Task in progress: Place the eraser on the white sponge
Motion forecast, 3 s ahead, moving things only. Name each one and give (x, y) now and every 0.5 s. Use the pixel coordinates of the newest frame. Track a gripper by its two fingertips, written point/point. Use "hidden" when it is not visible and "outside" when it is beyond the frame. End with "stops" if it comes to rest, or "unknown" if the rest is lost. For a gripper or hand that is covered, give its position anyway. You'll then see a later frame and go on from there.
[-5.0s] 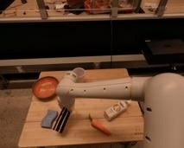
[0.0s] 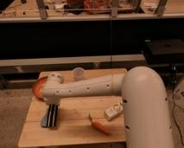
robot's right gripper: (50, 104)/(49, 104) (50, 104)/(48, 104) (49, 104)/(48, 104) (49, 104)/(48, 104) (49, 104)/(47, 104) (53, 104)/(43, 105) (57, 103)/(36, 106)

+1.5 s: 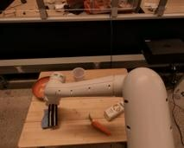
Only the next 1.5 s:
robot's right gripper: (49, 104)/(48, 104) (49, 104)/(47, 104) (53, 104)/(43, 105) (57, 103)/(36, 106)

